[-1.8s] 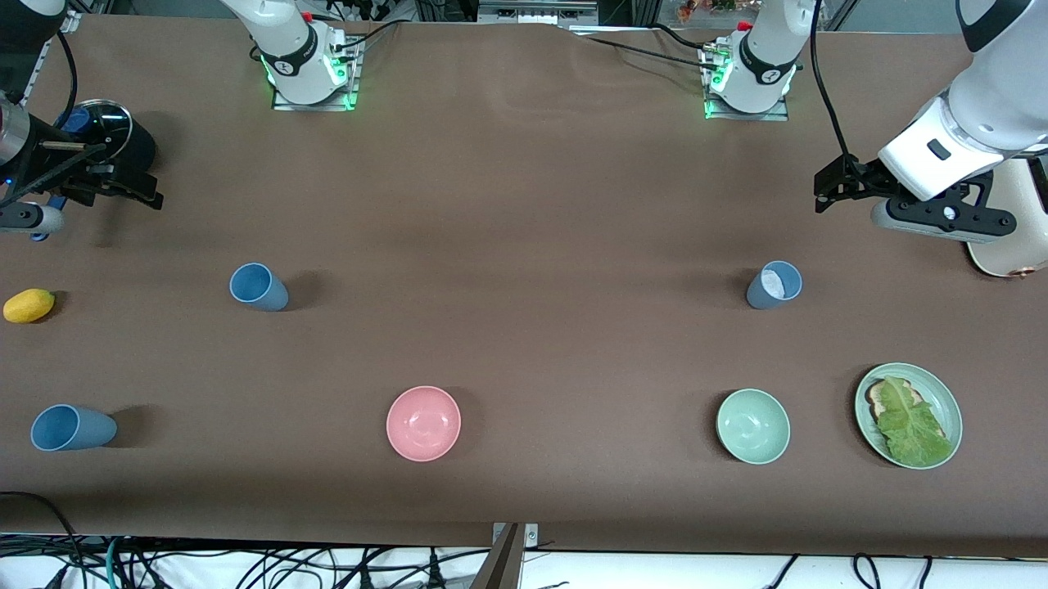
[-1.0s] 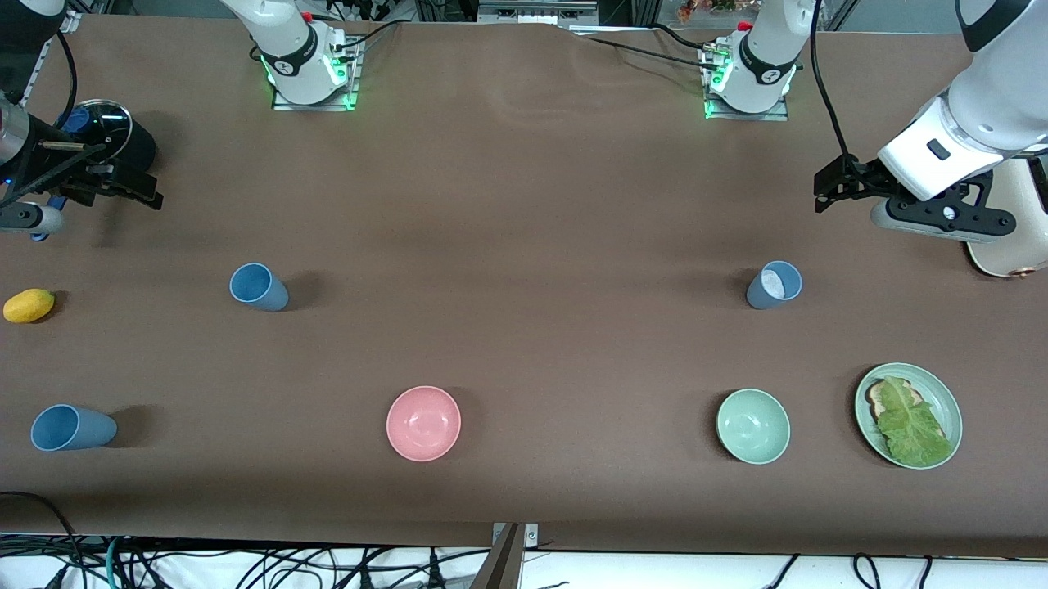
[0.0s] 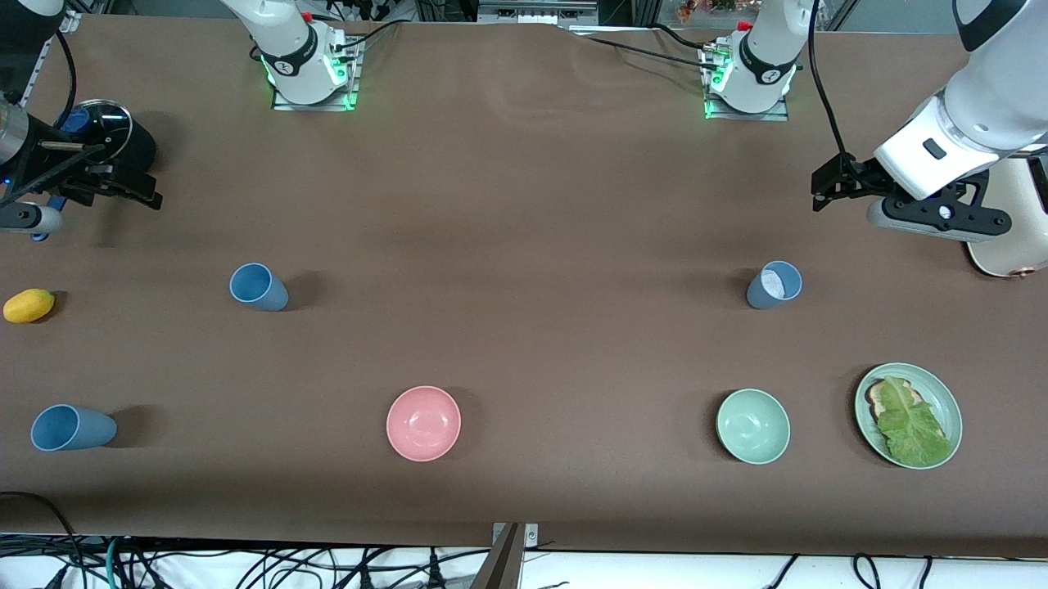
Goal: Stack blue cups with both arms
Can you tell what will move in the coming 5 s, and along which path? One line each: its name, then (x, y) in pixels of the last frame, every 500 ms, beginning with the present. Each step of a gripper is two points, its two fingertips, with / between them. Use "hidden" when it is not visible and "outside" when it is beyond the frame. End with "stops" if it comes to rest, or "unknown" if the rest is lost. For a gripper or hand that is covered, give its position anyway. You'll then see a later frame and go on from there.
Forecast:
pale blue cup: (775, 285) (775, 285) (775, 285) (775, 285) (775, 285) (775, 285) (775, 285) (775, 285) (775, 285) (775, 285) (744, 286)
robot's left gripper: (817, 204)/(883, 216) (814, 204)/(879, 215) (813, 203)/(878, 215) (813, 203)/(878, 215) (815, 204)/(881, 215) (815, 204)/(880, 215) (821, 220)/(882, 229) (828, 252)/(883, 260) (808, 267)/(855, 274) (775, 278)/(802, 284) (773, 289)/(776, 289)
robot's right gripper: (94, 201)/(157, 204) (95, 201)/(157, 204) (95, 200)/(157, 204) (95, 200)/(157, 204) (94, 200)/(157, 204) (94, 201)/(157, 204) (98, 208)/(160, 212) (148, 257)/(203, 259) (187, 294)/(235, 295) (198, 291)/(244, 291) (218, 285)/(240, 285)

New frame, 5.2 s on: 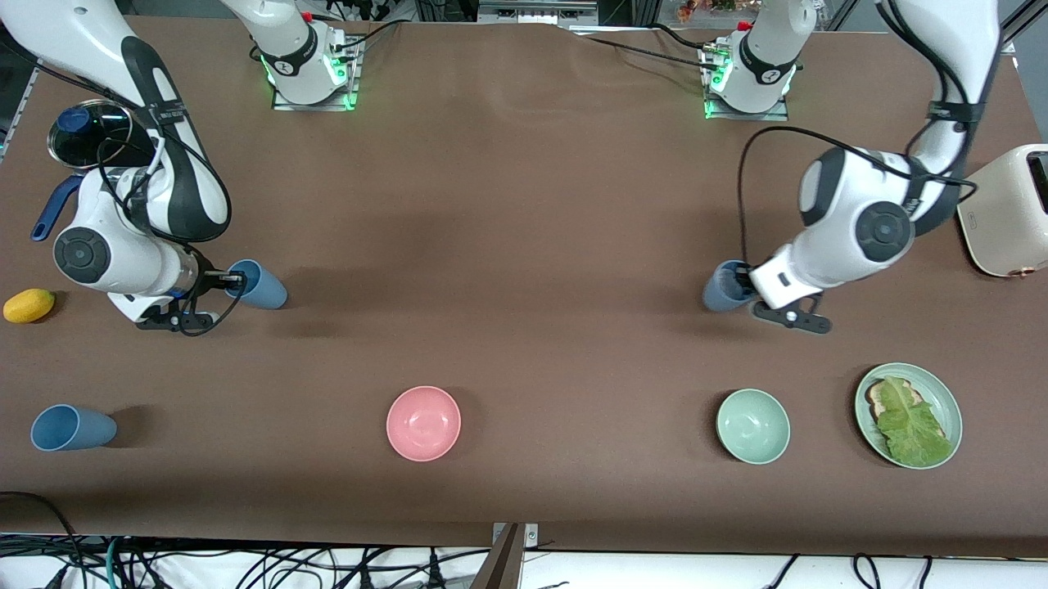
blue cup: (255, 285) (254, 282) (331, 271) (424, 260) (511, 266) (558, 269) (568, 270) stops
pale blue cup: (729, 286) (612, 286) (570, 284) stops
robot's left gripper: (747, 289)/(749, 290) (630, 287)/(633, 287) (585, 291)/(600, 290) (634, 280)/(683, 274) (735, 272)/(791, 275) (800, 232)/(864, 242) (810, 225)/(871, 238) (831, 214)/(895, 226) stops
robot's right gripper: (225, 285)/(235, 285) (228, 279)/(231, 279) (303, 269)/(306, 270) (420, 246)/(422, 247) (513, 250)/(516, 252) (542, 258)/(544, 259) (550, 256)/(553, 258) (554, 253)/(556, 255) (543, 250)/(563, 263) (499, 251)/(540, 278) (366, 243)/(416, 264)

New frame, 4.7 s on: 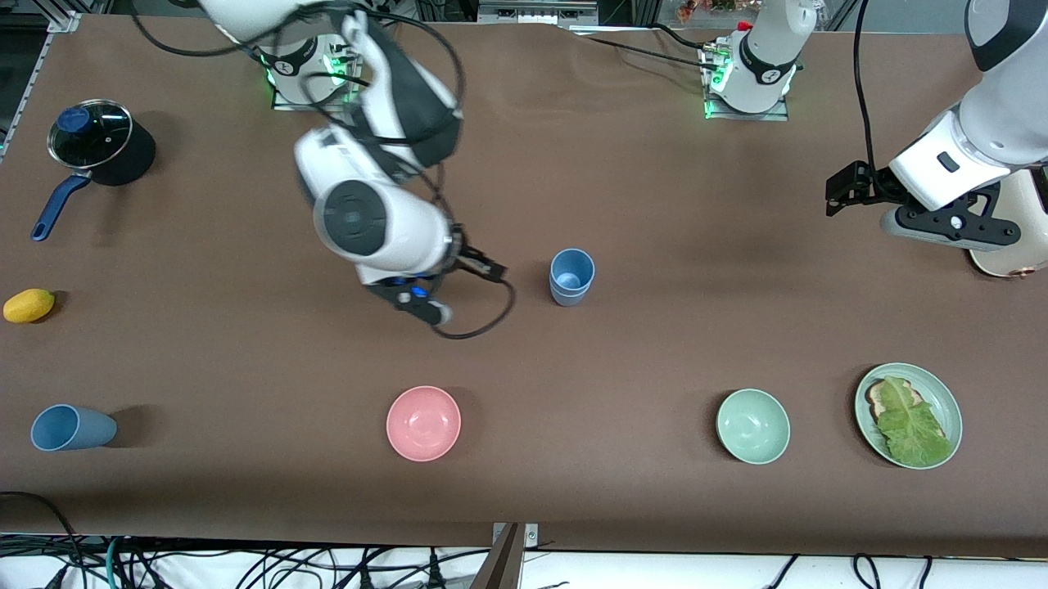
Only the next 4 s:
robot's left gripper: (831, 209)/(895, 221) (826, 207)/(889, 220) (826, 207)/(889, 219) (827, 205)/(891, 217) (830, 205)/(893, 217) (832, 205)/(896, 217) (847, 214)/(912, 224) stops
robot's right gripper: (444, 244)/(490, 269) (319, 251)/(371, 268) (249, 268)/(305, 278) (187, 244)/(245, 254) (121, 185)/(182, 192) (111, 192)/(173, 198) (99, 201)/(160, 209) stops

